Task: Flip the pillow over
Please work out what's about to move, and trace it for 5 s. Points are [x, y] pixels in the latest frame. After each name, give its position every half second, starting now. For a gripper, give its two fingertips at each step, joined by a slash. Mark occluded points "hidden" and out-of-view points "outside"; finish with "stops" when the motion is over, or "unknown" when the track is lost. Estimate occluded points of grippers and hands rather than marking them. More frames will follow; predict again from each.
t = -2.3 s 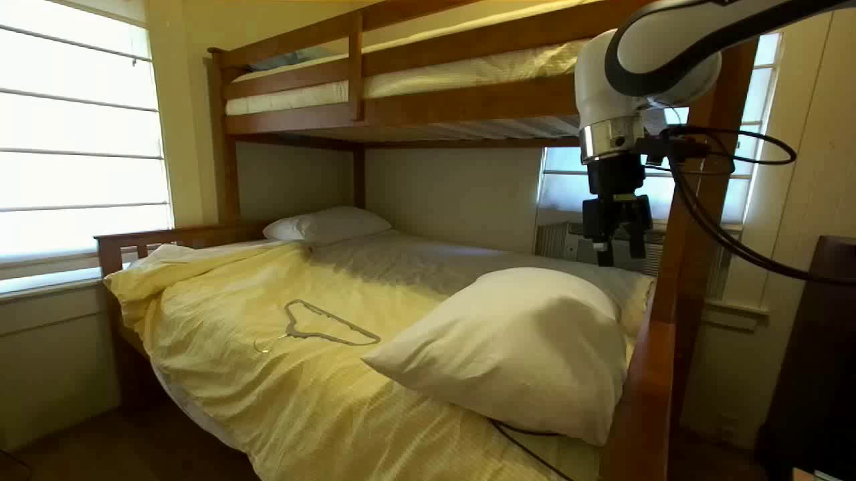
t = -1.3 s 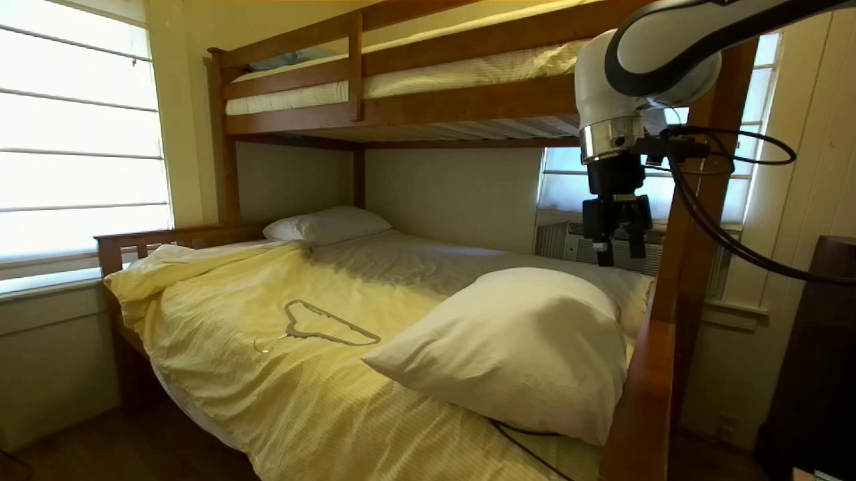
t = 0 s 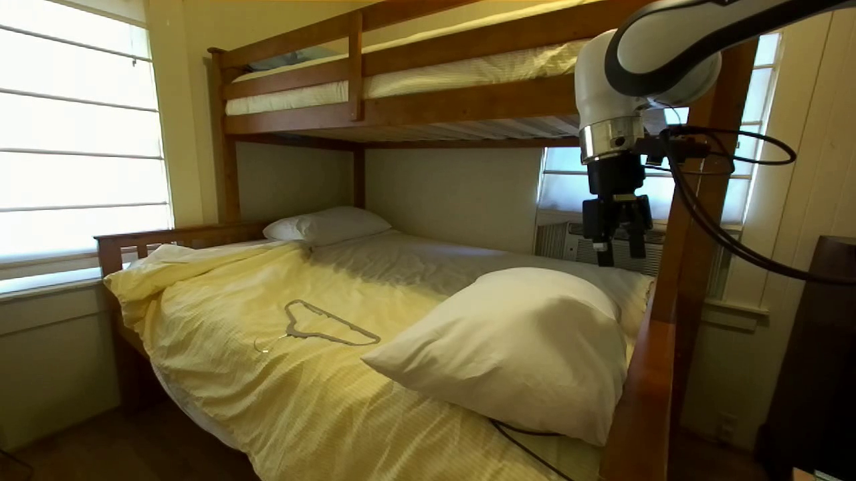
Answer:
gripper: [638, 258]/[607, 266] [638, 258]/[607, 266] [638, 258]/[607, 266] [638, 258]/[607, 266] [638, 258]/[607, 266] [638, 258]/[607, 266] [620, 250]/[590, 257] [566, 245]/[535, 251] [545, 273]/[516, 283] [534, 275]/[505, 285] [511, 305]/[492, 312]

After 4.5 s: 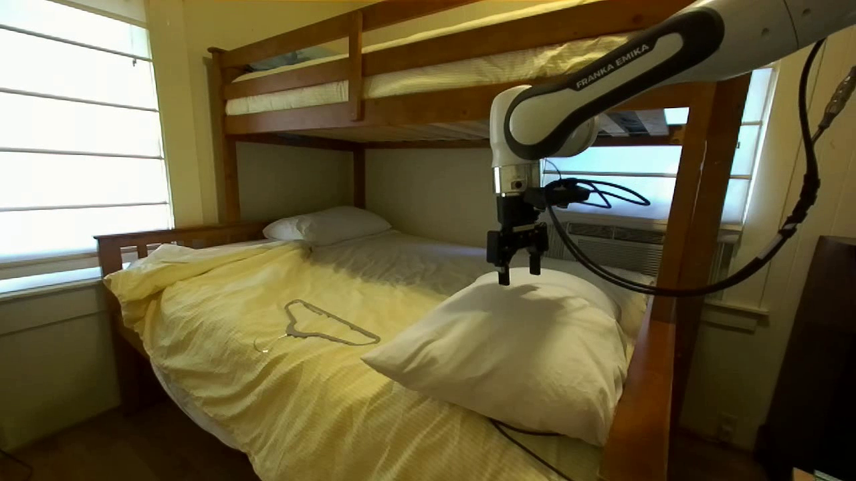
gripper: [536, 274]/[507, 284] [512, 303]/[492, 311] [503, 313]/[498, 315] [499, 313]/[499, 313] [505, 264]/[505, 264] [521, 235]/[519, 236] [524, 267]/[508, 275] [505, 292]/[486, 318] [500, 311]/[484, 337] [496, 325]/[488, 338] [492, 333]/[492, 333]

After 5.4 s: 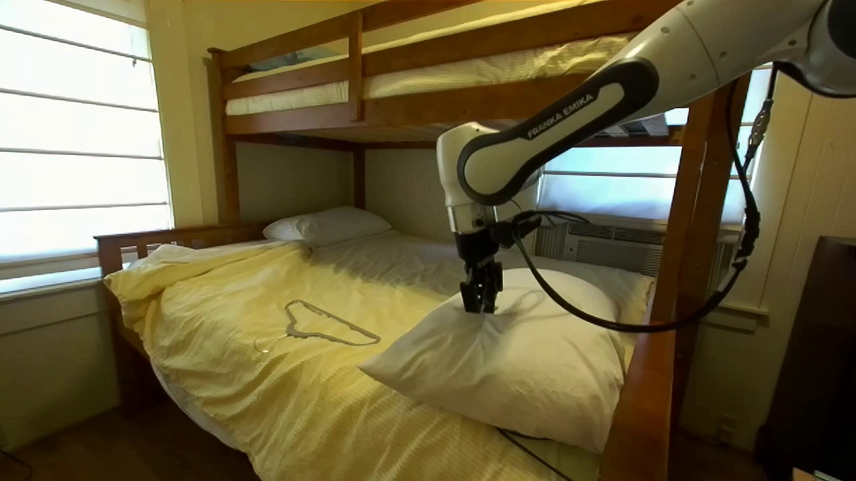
gripper: [490, 316]/[490, 316] [504, 236]/[504, 236] [511, 246]/[500, 256] [482, 262]/[460, 289] [478, 262]/[455, 291] [446, 296]/[419, 333] [425, 325]/[397, 364] [426, 330]/[399, 369] [433, 355]/[412, 398] [434, 365]/[422, 391] [429, 368]/[427, 374]

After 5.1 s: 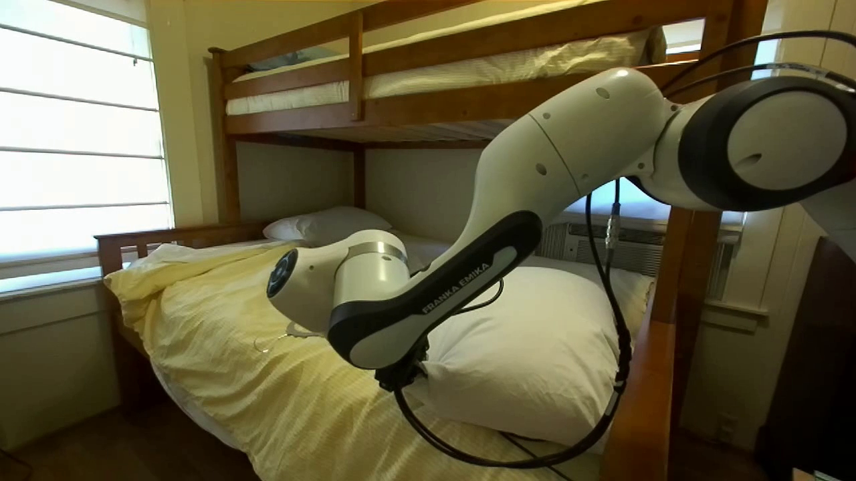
white pillow: [516, 355] [521, 338] [526, 321] [523, 312] [524, 262] [518, 253] [511, 244] [487, 217] [453, 186] [435, 166] [436, 156]
gripper: [429, 367]/[427, 372] [433, 313]/[430, 318] [444, 262]/[441, 266] [446, 252]/[443, 256] [473, 189]/[469, 192] [487, 161]/[483, 164] [471, 162]/[467, 165] [456, 101]/[451, 103] [438, 34]/[433, 36] [434, 3]/[428, 5] outside

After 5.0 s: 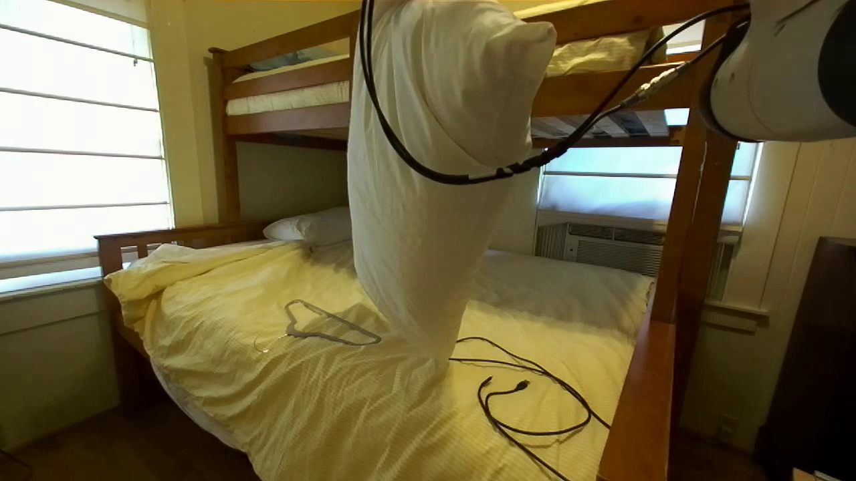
white pillow: [436, 156] [448, 149] [500, 136] [490, 147] [480, 159] [499, 163] [538, 163] [520, 217] [530, 234] [552, 242] [558, 243]
gripper: outside outside outside outside outside outside outside [504, 81]/[499, 80] [530, 115]/[525, 115] [576, 123]/[571, 124] [584, 123]/[579, 124]

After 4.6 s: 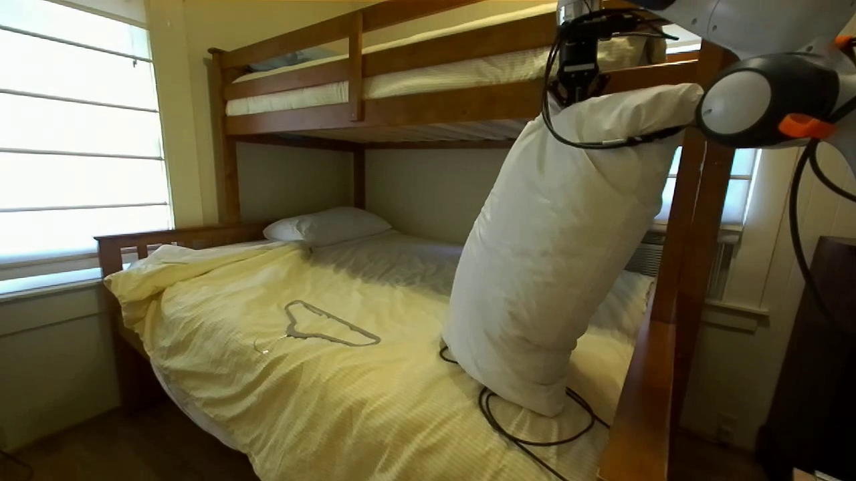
white pillow: [556, 243] [559, 243] [552, 247] [545, 251] [537, 256] [524, 263] [522, 270] [524, 274] [519, 280] [512, 294] [527, 303]
gripper: [581, 123]/[577, 124] [584, 123]/[579, 124] [572, 135]/[568, 136] [554, 145]/[550, 147] [538, 155]/[534, 155] [519, 174]/[516, 174] [523, 190]/[519, 191] [532, 196]/[529, 197] [522, 204]/[519, 205] [515, 226]/[513, 228] [559, 236]/[557, 238]

